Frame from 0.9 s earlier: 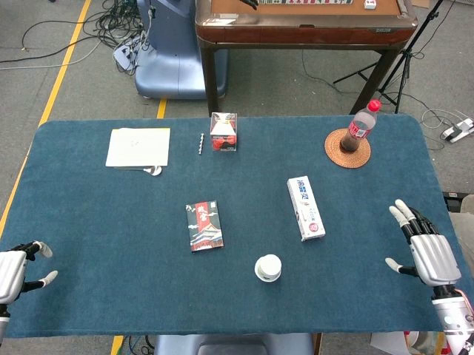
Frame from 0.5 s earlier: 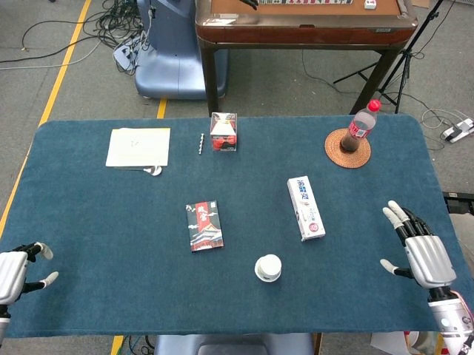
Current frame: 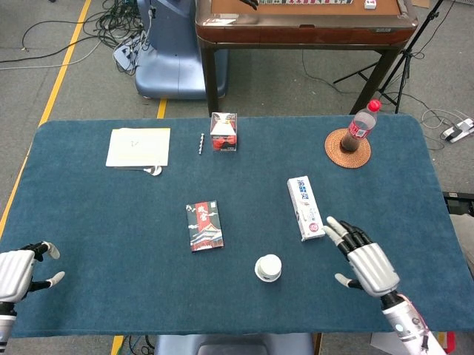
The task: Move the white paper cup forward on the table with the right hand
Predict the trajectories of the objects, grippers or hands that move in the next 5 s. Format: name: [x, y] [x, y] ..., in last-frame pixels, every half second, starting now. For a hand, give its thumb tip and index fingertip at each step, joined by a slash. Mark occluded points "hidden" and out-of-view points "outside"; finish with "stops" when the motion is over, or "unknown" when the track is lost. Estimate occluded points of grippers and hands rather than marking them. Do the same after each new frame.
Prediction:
white paper cup: [268, 268] [268, 268] [268, 268] [268, 268] [265, 260] [261, 248] [258, 237] [253, 228] [251, 223] stops
left robot hand: [64, 273]/[58, 257] [61, 274]/[56, 257] [57, 273]/[52, 257] [55, 272]/[50, 257] [54, 272]/[47, 257] [52, 271]/[46, 256] [51, 271]/[45, 256] [50, 271]/[43, 256] [50, 272]/[43, 256] [51, 273]/[45, 257] [54, 276]/[49, 259]
right robot hand: [336, 275]/[324, 227] [295, 284]/[273, 242] [278, 284]/[251, 246] [272, 280]/[245, 243] [269, 272]/[246, 234] [265, 261]/[244, 221] [264, 247]/[247, 207] [261, 236]/[247, 195] [268, 229]/[254, 186] [302, 234]/[288, 189] [364, 252]/[355, 203]

